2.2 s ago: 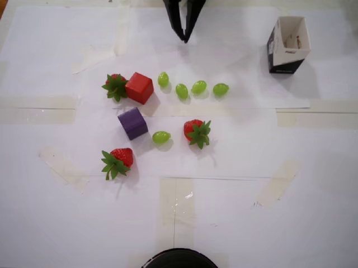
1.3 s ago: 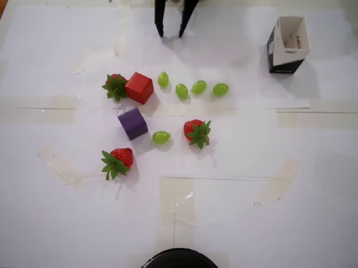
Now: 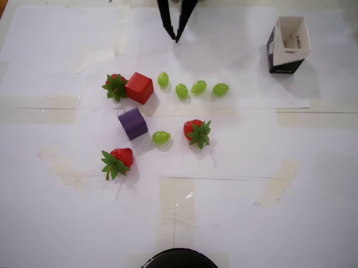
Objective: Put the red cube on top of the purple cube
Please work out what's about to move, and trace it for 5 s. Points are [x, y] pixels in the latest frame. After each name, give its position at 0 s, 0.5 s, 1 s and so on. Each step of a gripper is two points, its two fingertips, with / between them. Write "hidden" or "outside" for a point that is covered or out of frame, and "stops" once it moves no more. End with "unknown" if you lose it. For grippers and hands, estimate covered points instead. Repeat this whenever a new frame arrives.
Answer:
black robot gripper: [174, 40]/[176, 42] [173, 42]/[175, 45] [162, 36]/[165, 39] [148, 27]/[152, 31] [138, 18]/[142, 23] [144, 23]/[147, 28] [153, 46]/[157, 50] [150, 68]/[159, 71] [134, 75]/[158, 80] [124, 77]/[155, 83] [119, 79]/[151, 87]

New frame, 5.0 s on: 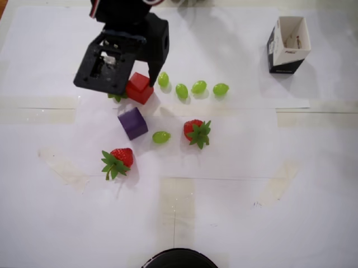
red cube: [139, 88] [139, 88] [140, 89] [141, 89] [141, 90] [140, 91] [140, 86] [136, 74] [126, 63] [126, 70] [133, 88]
toy strawberry: [116, 87] [96, 78] stops
black robot gripper: [119, 79]/[151, 87] [115, 85]/[152, 92] [118, 84]/[153, 90] [122, 87]/[154, 92] [127, 90]/[154, 94] [129, 92]/[153, 96] [128, 87]/[154, 90] [123, 76]/[150, 80] [112, 68]/[142, 71] [111, 75]/[142, 77] [119, 91]/[149, 90]

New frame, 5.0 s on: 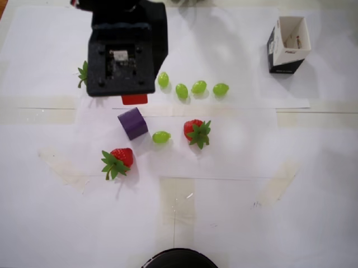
red cube: [133, 88] hidden hidden hidden [126, 111] stops
black robot gripper: [119, 91]/[149, 90] [123, 104]/[152, 100] [118, 108]/[147, 104] [114, 113]/[143, 108] [112, 116]/[142, 111] [108, 118]/[144, 111] [99, 116]/[148, 109] [97, 115]/[154, 107] [96, 114]/[156, 106] [93, 110]/[155, 100] [101, 71]/[159, 65]

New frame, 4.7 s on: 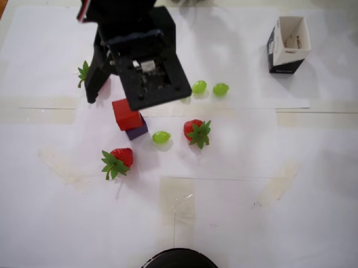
black robot gripper: [91, 103]/[154, 94] [107, 49]/[162, 45] outside [174, 23]/[177, 26] [173, 34]/[177, 38] [178, 45]/[182, 48] [180, 44]/[182, 47] stops

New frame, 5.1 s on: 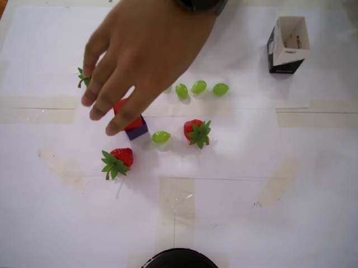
red cube: [127, 113] [162, 89] [198, 65] [212, 56] stops
black robot gripper: [180, 42]/[183, 45] [181, 42]/[184, 45] [181, 42]/[184, 45] [175, 32]/[178, 35] [164, 15]/[168, 18] outside outside [226, 22]/[229, 23] [215, 36]/[227, 30] [193, 56]/[229, 37] [191, 63]/[225, 44]

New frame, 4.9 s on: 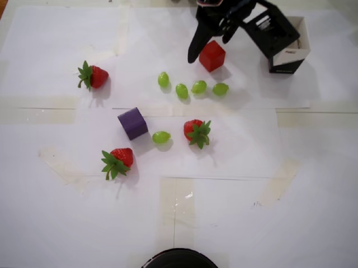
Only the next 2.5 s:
black robot gripper: [190, 63]/[225, 44] [194, 66]/[224, 48] [197, 66]/[224, 49] [204, 63]/[225, 48] [206, 65]/[228, 49] [205, 60]/[227, 45]

